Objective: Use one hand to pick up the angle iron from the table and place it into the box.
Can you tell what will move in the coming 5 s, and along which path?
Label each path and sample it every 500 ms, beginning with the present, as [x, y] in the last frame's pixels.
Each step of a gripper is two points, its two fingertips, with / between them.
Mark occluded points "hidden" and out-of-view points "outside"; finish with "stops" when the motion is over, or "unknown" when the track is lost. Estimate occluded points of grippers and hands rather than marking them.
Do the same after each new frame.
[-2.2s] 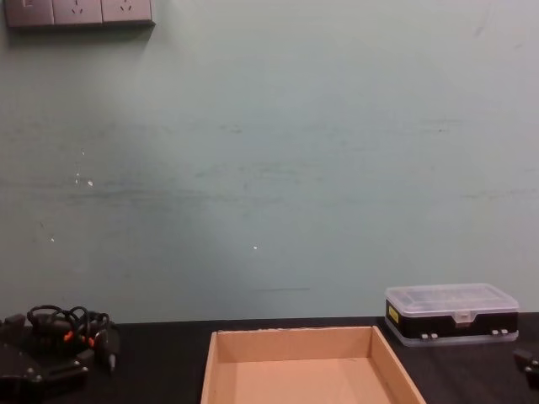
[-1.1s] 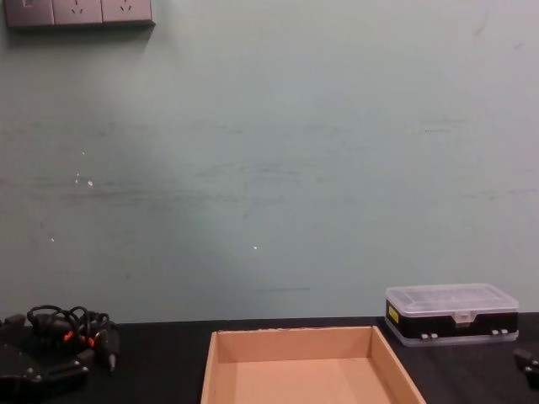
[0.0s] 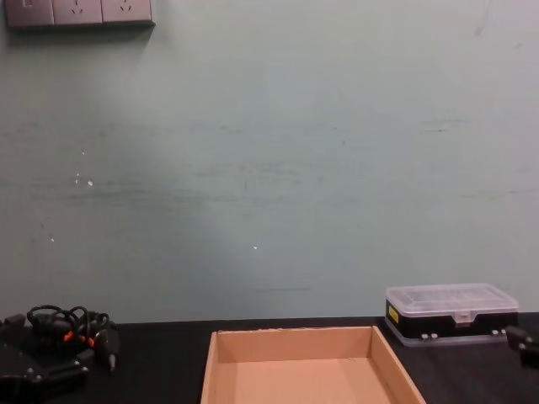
robot's right gripper: [513, 336]/outside [499, 313]/outside [507, 402]/[533, 350] outside outside outside outside outside outside outside outside

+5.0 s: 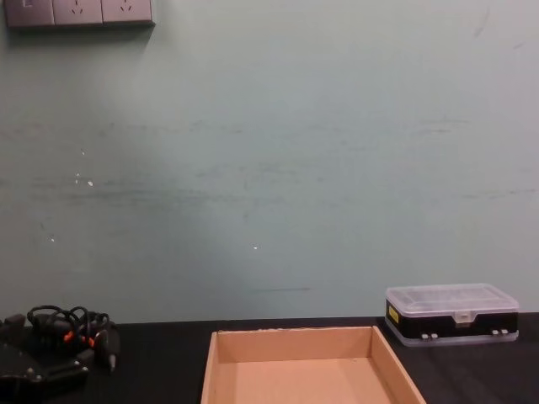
silver angle iron bracket: hidden hidden [412, 333] [367, 332] [355, 373] [344, 391] stops
robot's right gripper: outside outside [431, 331]/[434, 326] [385, 332]/[389, 328] [371, 372]/[375, 369] [361, 386]/[371, 377] [348, 371]/[376, 344] [360, 365]/[392, 316] outside/[416, 376] outside outside

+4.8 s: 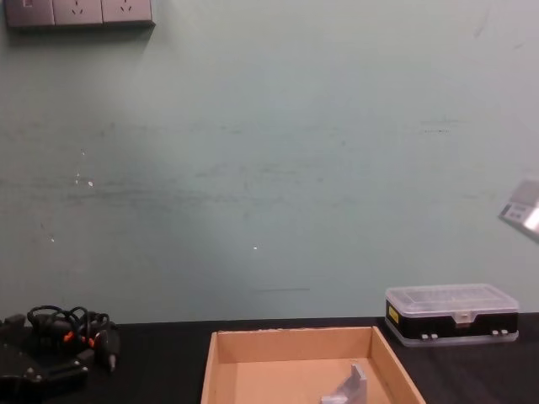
silver angle iron bracket: hidden hidden hidden hidden hidden hidden [306, 338] [295, 336] [292, 359] [296, 385] hidden
robot's right gripper: outside outside outside outside outside outside [313, 366]/[324, 336] [285, 329]/[306, 312] [280, 357]/[303, 343] [284, 391]/[306, 375] [286, 402]/[308, 384]

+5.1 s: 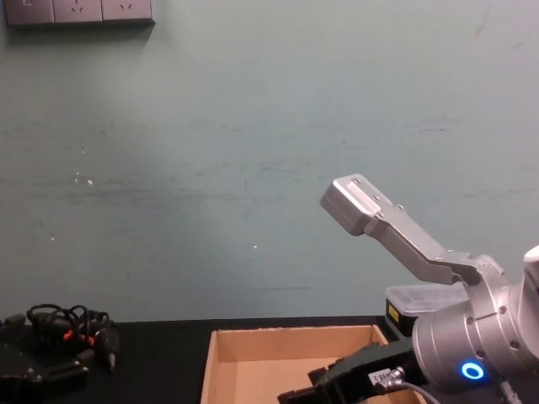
robot's right gripper: outside/[311, 383] [280, 376]/[326, 340] [294, 364]/[332, 315] outside/[350, 401] outside outside outside outside outside outside outside

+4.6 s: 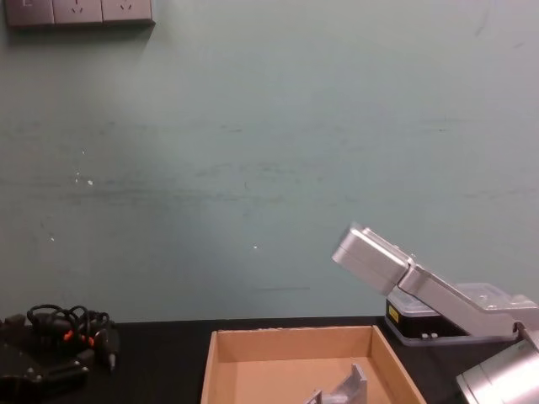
silver angle iron bracket: hidden hidden [296, 343] [317, 292] [310, 298] [292, 343] [296, 363] [304, 384] stops
robot's right gripper: outside outside [291, 353]/[304, 329] [316, 281]/[338, 270] [301, 294]/[324, 287] [281, 338]/[304, 330] [286, 360]/[308, 350] [283, 365]/[317, 348] [274, 318]/[324, 292] [355, 288]/[410, 255] [454, 304]/[516, 271]

